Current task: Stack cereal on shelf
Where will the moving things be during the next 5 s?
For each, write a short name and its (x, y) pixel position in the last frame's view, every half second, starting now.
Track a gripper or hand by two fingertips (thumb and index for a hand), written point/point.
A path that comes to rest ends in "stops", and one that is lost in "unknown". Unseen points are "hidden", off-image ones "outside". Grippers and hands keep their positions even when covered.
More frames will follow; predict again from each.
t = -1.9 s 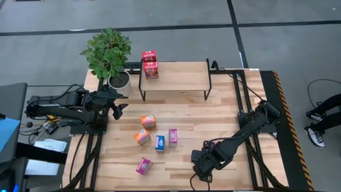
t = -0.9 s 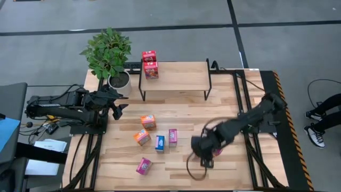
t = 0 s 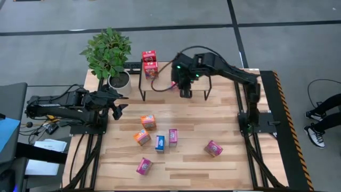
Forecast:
red cereal box: (177, 83) (171, 81) (171, 80) (171, 80) (170, 81) (170, 81) (169, 80) (167, 80) stops
robot's right gripper: (178, 86)/(178, 81) (171, 85)/(171, 79) (170, 83)/(170, 74) (169, 79)/(169, 69) (170, 80)/(170, 71) (171, 81)/(171, 73) (170, 77)/(169, 72) (168, 79)/(167, 70) (173, 74)/(173, 65) (183, 83)/(183, 83) (173, 82)/(173, 82)

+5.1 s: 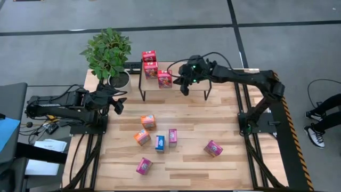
red cereal box: (165, 79) (158, 77) (157, 76) (157, 76) (157, 76) (156, 76) (155, 76) (155, 76) (155, 76) (154, 76) (152, 78)
robot's left gripper: (120, 91)/(127, 98) (120, 90)/(127, 97) (119, 90)/(126, 96) (118, 88)/(126, 93) (117, 87)/(125, 92) (117, 87)/(125, 92) (117, 86)/(125, 91) stops
robot's right gripper: (173, 83)/(173, 83) (166, 84)/(166, 83) (161, 83)/(161, 83) (168, 78)/(168, 78) (165, 78)/(166, 77) (163, 76)/(163, 75) (162, 76)/(162, 75) (162, 69)/(162, 68) (162, 62)/(162, 62) (159, 69)/(159, 69) (159, 73)/(159, 72)

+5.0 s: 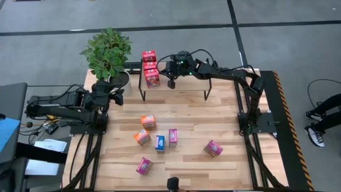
robot's right gripper: (159, 73)/(159, 72) (162, 83)/(162, 83) (155, 88)/(155, 87) (151, 88)/(151, 87) (150, 86)/(150, 85) (150, 83)/(150, 82) (150, 80)/(150, 79) (149, 78)/(150, 77) (150, 75)/(150, 74) (157, 75)/(157, 74) (164, 76)/(164, 75)

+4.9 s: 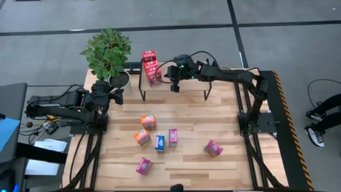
hand on the right: outside outside outside (177, 191)/(180, 186) (177, 191)/(179, 184) (176, 190)/(179, 183) (177, 188)/(180, 182) (177, 186)/(180, 180) (175, 183)/(179, 176) (173, 178)/(177, 172) (171, 174)/(175, 168)
robot's right gripper: (164, 76)/(164, 76) (160, 81)/(160, 80) (163, 77)/(163, 76) (161, 66)/(162, 65) (158, 70)/(158, 70) (160, 64)/(160, 63) (158, 69)/(158, 68) (159, 67)/(160, 66) (160, 54)/(160, 53) (155, 55)/(156, 54) (156, 57)/(156, 57)

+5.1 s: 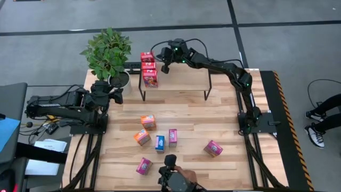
robot's left gripper: (115, 86)/(123, 89) (118, 90)/(126, 93) (121, 92)/(128, 98) (123, 94)/(128, 102) (124, 96)/(129, 104) (124, 97)/(129, 105) (125, 98)/(129, 106) (127, 97)/(132, 106) stops
robot's right gripper: (157, 57)/(157, 56) (181, 58)/(182, 55) (209, 101)/(213, 93) (218, 137)/(225, 130) (216, 149)/(223, 141) (215, 148)/(220, 140) (215, 143)/(220, 134) (214, 141)/(219, 132) (215, 147)/(220, 139) (213, 153)/(219, 145) (211, 153)/(216, 145)

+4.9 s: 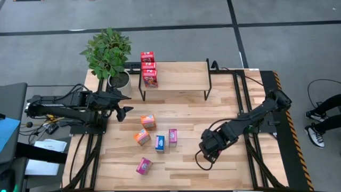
robot's right gripper: (212, 154)/(217, 146) (210, 152)/(216, 144) (205, 149)/(211, 141) (218, 150)/(224, 142) (213, 152)/(220, 145) (210, 153)/(218, 141) (209, 155)/(216, 142) (210, 153)/(217, 142) (210, 151)/(215, 143) (210, 151)/(215, 142) (210, 150)/(213, 144)

